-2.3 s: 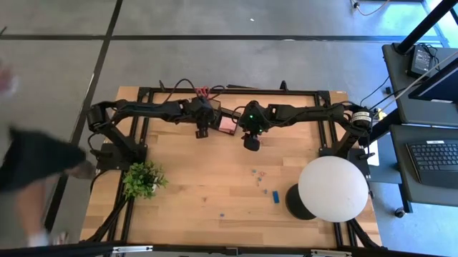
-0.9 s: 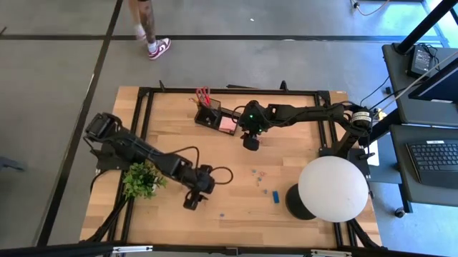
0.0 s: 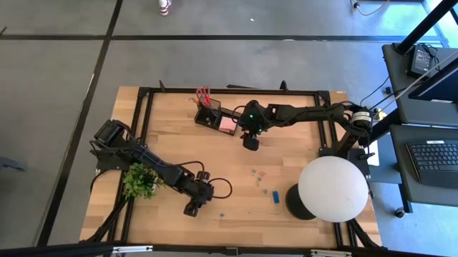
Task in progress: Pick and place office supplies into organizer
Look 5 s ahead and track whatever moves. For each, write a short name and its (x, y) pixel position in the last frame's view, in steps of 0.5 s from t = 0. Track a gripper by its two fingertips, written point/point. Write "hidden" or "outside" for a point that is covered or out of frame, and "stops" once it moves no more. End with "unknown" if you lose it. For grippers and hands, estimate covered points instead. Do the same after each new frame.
robot's left gripper: (207, 196)/(205, 203) (207, 196)/(204, 203) (206, 197)/(205, 201) (206, 197)/(205, 201) (207, 193)/(207, 195) (206, 195)/(204, 200) (205, 197)/(202, 204) (204, 197)/(202, 204) (204, 198)/(203, 202) (205, 199)/(204, 201) (209, 181)/(209, 183)

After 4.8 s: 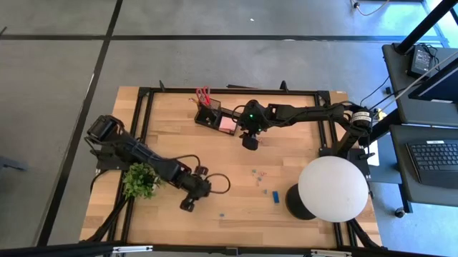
robot's left gripper: (205, 195)/(204, 197) (213, 149)/(214, 151) (204, 114)/(206, 115) (207, 114)/(208, 115) (208, 116)/(210, 117) (207, 116)/(211, 117) (220, 138)/(220, 141) (219, 174)/(215, 179) (223, 175)/(219, 180) (220, 180)/(216, 184) (218, 183)/(214, 187)

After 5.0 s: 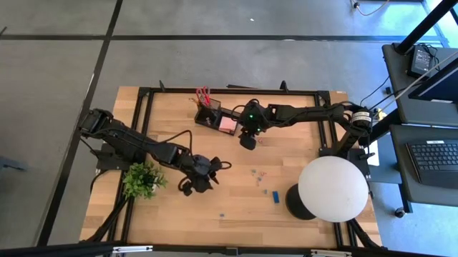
robot's left gripper: (218, 183)/(214, 187) (220, 193)/(215, 196) (229, 209)/(223, 211) (225, 215)/(219, 217) (225, 214)/(220, 215) (224, 215)/(218, 216) (226, 213)/(220, 215) (225, 214)/(220, 216) stops

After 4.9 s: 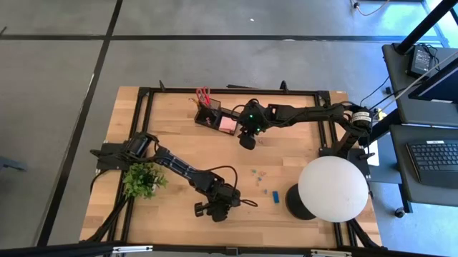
robot's left gripper: (222, 214)/(219, 215) (222, 214)/(220, 215) (222, 198)/(220, 200) (211, 151)/(210, 153) (208, 119)/(208, 121) (207, 115)/(207, 117) (207, 116)/(208, 118) (207, 115)/(208, 118) (206, 116)/(206, 119) (210, 107)/(210, 111) (202, 112)/(202, 117)
robot's right gripper: (238, 137)/(240, 131) (238, 137)/(240, 131) (238, 137)/(241, 131) (239, 137)/(241, 131) (238, 137)/(241, 131) (238, 136)/(241, 130) (238, 136)/(241, 130) (238, 136)/(241, 130) (240, 137)/(242, 131) (252, 139)/(256, 134) (256, 141)/(261, 136)

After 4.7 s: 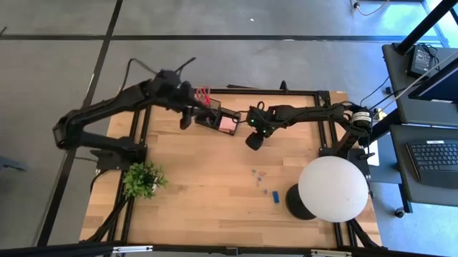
robot's left gripper: (206, 107)/(206, 112) (200, 116)/(200, 121) (201, 123)/(201, 128) (201, 121)/(201, 126) (201, 121)/(201, 126) (200, 125)/(200, 129) stops
robot's right gripper: (254, 140)/(258, 135) (257, 141)/(261, 136) (262, 149)/(267, 143) (270, 168)/(275, 163) (266, 162)/(272, 157) (258, 148)/(264, 144) (258, 141)/(264, 137) (257, 144)/(263, 139) (258, 146)/(263, 141) stops

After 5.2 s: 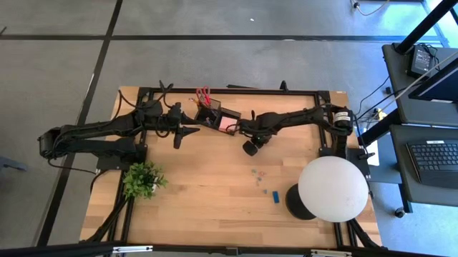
robot's right gripper: (259, 143)/(261, 141) (235, 130)/(237, 129) (210, 121)/(212, 118) (204, 124)/(206, 122) (207, 120)/(209, 118) (207, 121)/(209, 119) (208, 118)/(210, 116) stops

